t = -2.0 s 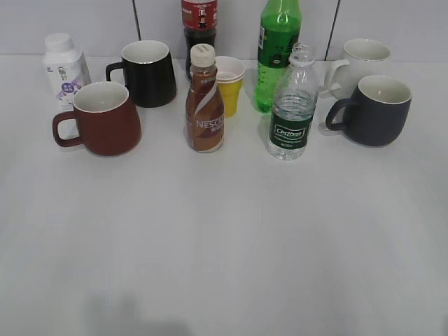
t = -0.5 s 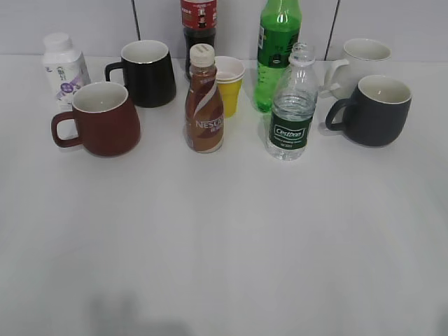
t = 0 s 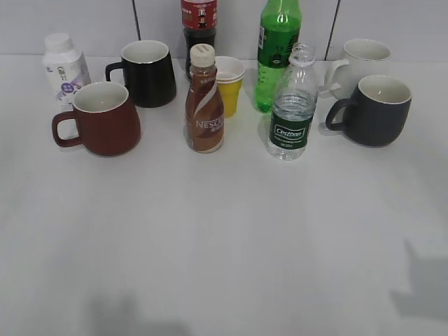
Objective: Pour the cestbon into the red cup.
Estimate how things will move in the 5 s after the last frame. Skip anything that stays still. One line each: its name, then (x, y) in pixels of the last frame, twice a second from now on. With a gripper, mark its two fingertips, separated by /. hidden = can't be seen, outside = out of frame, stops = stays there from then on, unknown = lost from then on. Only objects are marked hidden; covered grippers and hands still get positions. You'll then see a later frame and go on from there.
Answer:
robot's left gripper: outside outside outside/(13, 93) (28, 136)/(45, 139) (42, 135)/(63, 138) (47, 135)/(68, 138) (49, 133)/(69, 135) (57, 124)/(74, 126) (61, 122)/(78, 125) (60, 123)/(76, 126) (58, 125)/(74, 128)
robot's right gripper: outside outside (447, 76)/outside (444, 73)/outside stops

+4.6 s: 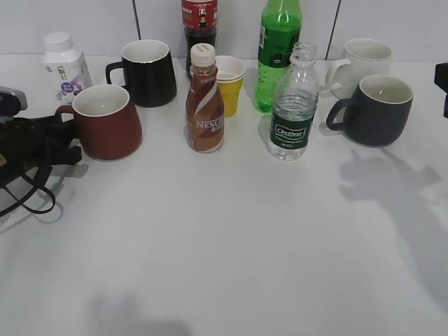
red mug: (104, 122) (104, 122) (104, 122) (104, 122) (97, 117) (89, 112) (96, 117) (116, 130) (135, 144) (140, 154) (150, 169)
clear Cestbon water bottle: (293, 105) (293, 105) (293, 105) (293, 105) (293, 105) (293, 105) (293, 105) (293, 105) (294, 104) (298, 96) (306, 76)
robot's left gripper: (59, 123)/(76, 126) (59, 125)/(75, 129) (59, 124)/(75, 128) (57, 113)/(73, 118) (75, 109)/(79, 111) (69, 104)/(71, 104) (40, 95)/(43, 96) (67, 95)/(70, 96) (109, 119)/(112, 120) (115, 124)/(118, 126) (128, 139)/(130, 140)
robot's right gripper: (443, 74)/outside (443, 74)/outside (442, 74)/outside (442, 74)/outside (434, 85)/outside (375, 106)/(403, 97) (299, 133)/(341, 118) (279, 138)/(317, 128) (264, 122)/(299, 114) (273, 116)/(299, 111) (276, 106)/(304, 86)

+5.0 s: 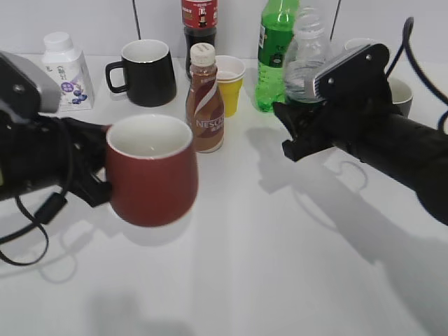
red mug: (148, 170) (178, 159) (209, 148) (209, 166) stops
clear Cestbon water bottle: (307, 76) (295, 77) (283, 78) (276, 71) (275, 73) (273, 75) (272, 76) stops
robot's left gripper: (125, 137)/(127, 138) (171, 136)/(173, 138) (187, 113)/(189, 115) (191, 131)/(193, 133) (191, 126)/(193, 128) (189, 129)/(190, 132) stops
robot's right gripper: (279, 106)/(307, 88) (264, 101)/(286, 70) (267, 89)/(286, 57) (267, 74)/(282, 39) (269, 74)/(281, 39) (271, 74)/(280, 39) (277, 71)/(284, 37) (278, 70)/(283, 37) (279, 69)/(282, 36) stops

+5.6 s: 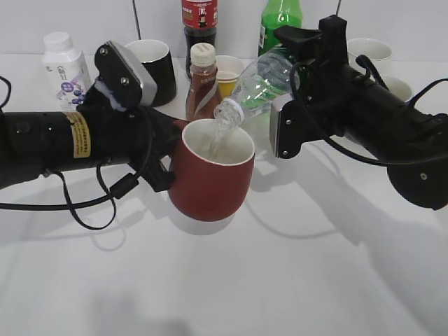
red mug: (208, 169) (208, 170) (207, 168) (200, 145) (160, 127) (116, 117) (111, 114) (120, 121) stops
clear Cestbon water bottle: (270, 77) (270, 76) (271, 75) (278, 60) (286, 45) (295, 49) (299, 57) (298, 60) (296, 65) (292, 76) (289, 86)
robot's left gripper: (189, 131)/(191, 133) (189, 131)/(191, 133) (189, 131)/(190, 134) (186, 117)/(188, 119) (144, 89)/(146, 91) (84, 99)/(86, 100) (79, 106)/(82, 107) (89, 107)/(92, 107) (85, 106)/(96, 109) (68, 133)/(83, 138) (44, 108)/(61, 113)
robot's right gripper: (280, 66)/(282, 33) (280, 65)/(281, 33) (278, 68)/(284, 34) (263, 74)/(284, 41) (253, 61)/(281, 42) (264, 59)/(293, 50) (266, 81)/(293, 75) (265, 82)/(293, 76) (265, 82)/(293, 76) (265, 83)/(293, 76) (261, 103)/(287, 96)

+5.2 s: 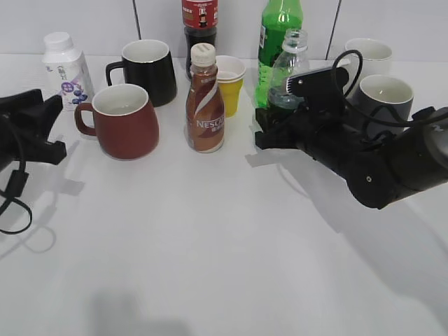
robot's left gripper: (40, 98)/(56, 103) (35, 89)/(52, 94) (37, 89)/(54, 94) (15, 67)/(33, 69) outside outside outside outside outside outside outside
robot's right gripper: (261, 113)/(287, 106) (256, 115)/(286, 107) (269, 122)/(302, 115) (291, 161)/(326, 153) (345, 205)/(386, 192) (439, 251)/outside outside outside outside outside outside

